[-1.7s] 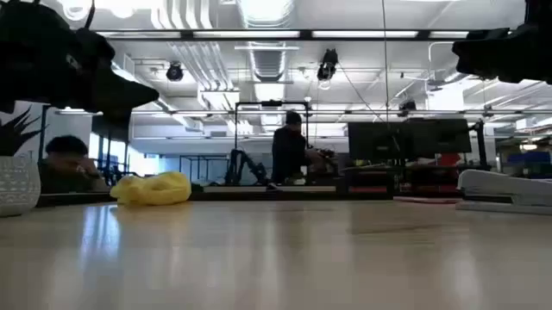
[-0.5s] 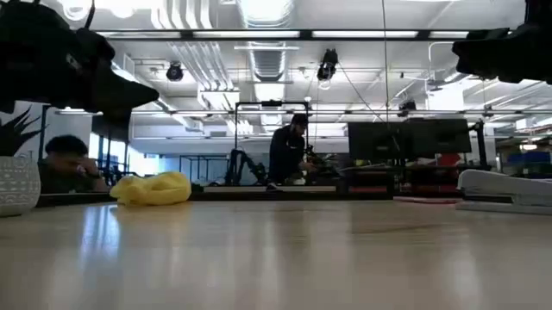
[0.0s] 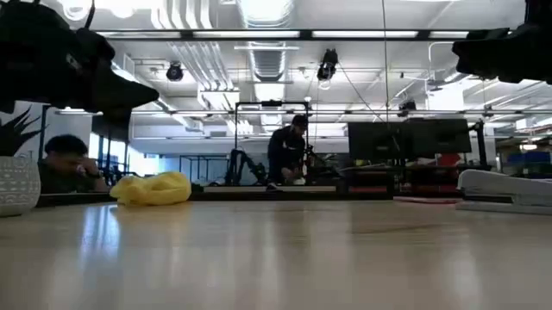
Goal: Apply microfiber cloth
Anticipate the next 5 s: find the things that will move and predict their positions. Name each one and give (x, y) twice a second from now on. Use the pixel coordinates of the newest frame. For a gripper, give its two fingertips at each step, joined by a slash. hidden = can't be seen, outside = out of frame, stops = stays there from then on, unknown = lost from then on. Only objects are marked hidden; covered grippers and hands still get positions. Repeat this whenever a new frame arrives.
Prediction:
left gripper: (159, 93)/(157, 97) (159, 93)/(157, 97) (159, 93)/(157, 97) (159, 93)/(157, 97) (158, 89)/(157, 93) (157, 68)/(156, 73) (156, 47)/(154, 52) (157, 40)/(156, 45) (170, 87)/(168, 91) (184, 134)/(179, 136) (185, 160)/(165, 159)
right gripper: (452, 46)/(455, 51) (452, 46)/(455, 51) (452, 46)/(455, 51) (452, 46)/(455, 51) (452, 46)/(455, 51) (452, 46)/(455, 51) (452, 46)/(455, 51) (452, 46)/(454, 51) (450, 45)/(453, 49) (448, 43)/(451, 48) (450, 35)/(452, 40)

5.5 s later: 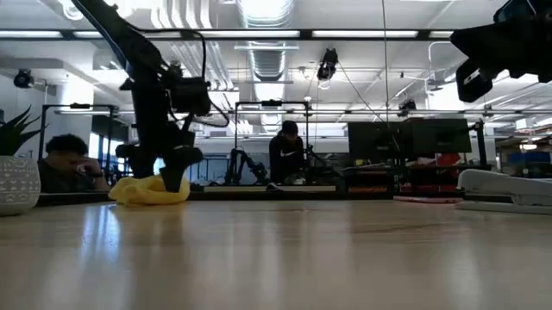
yellow microfiber cloth: (150, 190) (182, 189) (214, 187) (250, 176) (277, 171) (254, 183) (248, 184) stops
smartphone in pink case: (428, 200) (428, 200) (428, 200) (428, 200) (428, 200) (428, 200) (418, 199) (397, 201) (373, 203) (350, 205) (335, 205)
left gripper: (172, 192)/(143, 185) (201, 188)/(181, 183) (229, 183)/(219, 181) (251, 165)/(242, 166) (264, 154)/(257, 158) (243, 178)/(235, 180) (239, 181)/(232, 184) (240, 180)/(232, 183) (241, 180)/(233, 182) (241, 179)/(234, 182) (247, 187)/(238, 188)
right gripper: (450, 36)/(452, 40) (437, 50)/(438, 55) (423, 65)/(424, 70) (432, 103)/(430, 103) (436, 143)/(432, 139) (426, 178)/(422, 174) (424, 195)/(419, 192) (412, 192)/(406, 188) (397, 186)/(390, 180) (382, 180)/(374, 172) (365, 191)/(352, 178)

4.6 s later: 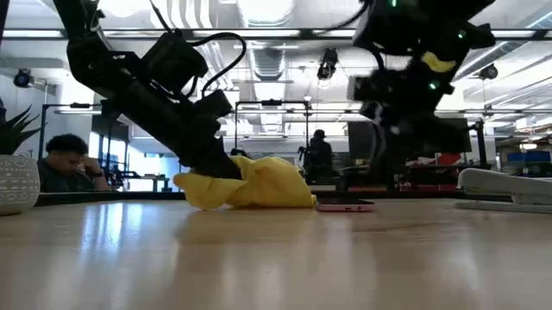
yellow microfiber cloth: (248, 184) (252, 187) (255, 190) (255, 190) (240, 188) (225, 185) (212, 184) (204, 187) (200, 189) (204, 190) (207, 190)
smartphone in pink case: (345, 205) (333, 205) (321, 205) (317, 200) (316, 201) stops
left gripper: (241, 179)/(234, 182) (248, 189)/(239, 190) (254, 198)/(244, 198) (254, 198)/(244, 198) (237, 192)/(225, 192) (219, 187)/(206, 185) (219, 169)/(205, 169) (246, 133)/(231, 138) (267, 153)/(254, 157) (282, 200)/(273, 200) (283, 200)/(274, 200)
right gripper: (379, 179)/(371, 171) (361, 194)/(348, 180) (343, 209)/(324, 189) (321, 201)/(314, 182) (321, 197)/(314, 181) (320, 193)/(314, 180) (326, 193)/(320, 181) (341, 198)/(334, 186) (350, 204)/(342, 191) (350, 209)/(340, 195) (335, 208)/(326, 193)

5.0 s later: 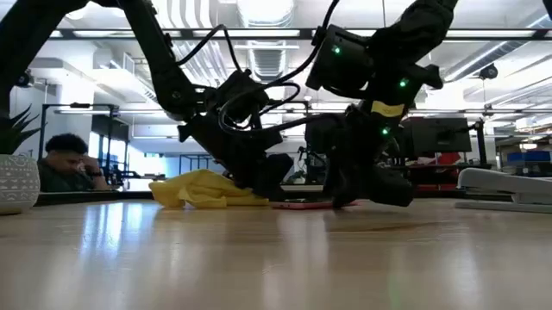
smartphone in pink case: (314, 204) (313, 202) (309, 197) (300, 181) (289, 144) (273, 96) (259, 65) (250, 59) (246, 51) (248, 43) (224, 22)
left gripper: (283, 200)/(274, 200) (287, 199)/(277, 200) (283, 198)/(274, 199) (264, 192)/(257, 194) (244, 163)/(244, 167) (233, 104)/(247, 114) (226, 66)/(251, 79) (226, 60)/(257, 71) (227, 57)/(243, 68) (232, 50)/(242, 61) (215, 26)/(224, 37)
right gripper: (335, 208)/(326, 193) (329, 206)/(320, 191) (320, 199)/(313, 184) (307, 181)/(305, 164) (295, 145)/(296, 126) (283, 96)/(284, 76) (272, 63)/(273, 44) (262, 54)/(261, 36) (261, 51)/(255, 35) (262, 57)/(252, 29) (265, 49)/(259, 25)

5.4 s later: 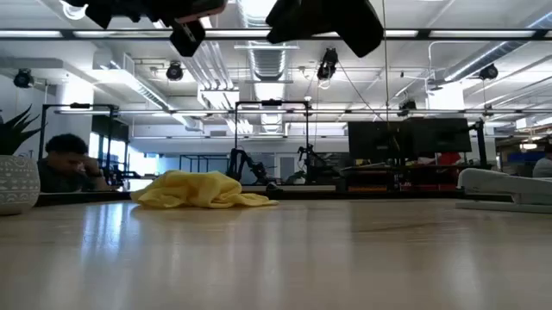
smartphone in pink case: (200, 2) (178, 0) (175, 0) hidden (93, 0) (102, 2) (119, 0) (133, 2) (199, 9) (234, 22) (219, 42)
left gripper: (197, 3)/(205, 14) outside outside outside (90, 2)/(100, 6) (97, 12)/(107, 17) (114, 11)/(122, 16) (127, 9)/(133, 13) outside outside outside
right gripper: (268, 40)/(267, 22) (244, 70)/(239, 62) (189, 73)/(175, 56) (132, 47)/(114, 27) (155, 22)/(151, 19) outside (151, 0)/(160, 0) outside (220, 2)/(226, 0) (228, 14)/(234, 12) (213, 33)/(220, 30)

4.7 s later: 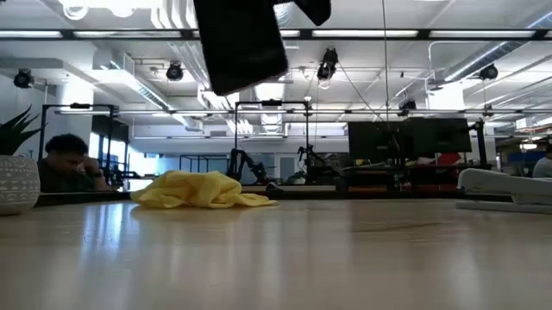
smartphone in pink case: (239, 29) (205, 50) (203, 53) (201, 59) (225, 67) (319, 101) (440, 100) (515, 77) (517, 94) (493, 93) (443, 102)
left gripper: outside outside outside outside outside outside outside (191, 14)/(194, 28) (188, 54)/(189, 66) (193, 15)/(194, 29) outside
right gripper: (233, 22)/(239, 20) (200, 40)/(207, 37) (198, 45)/(205, 41) (195, 52)/(204, 49) (219, 64)/(227, 60) (312, 100)/(317, 93) (423, 98)/(420, 96) (492, 76)/(482, 80) (496, 91)/(486, 92) (467, 96)/(461, 91) (426, 106)/(422, 100)

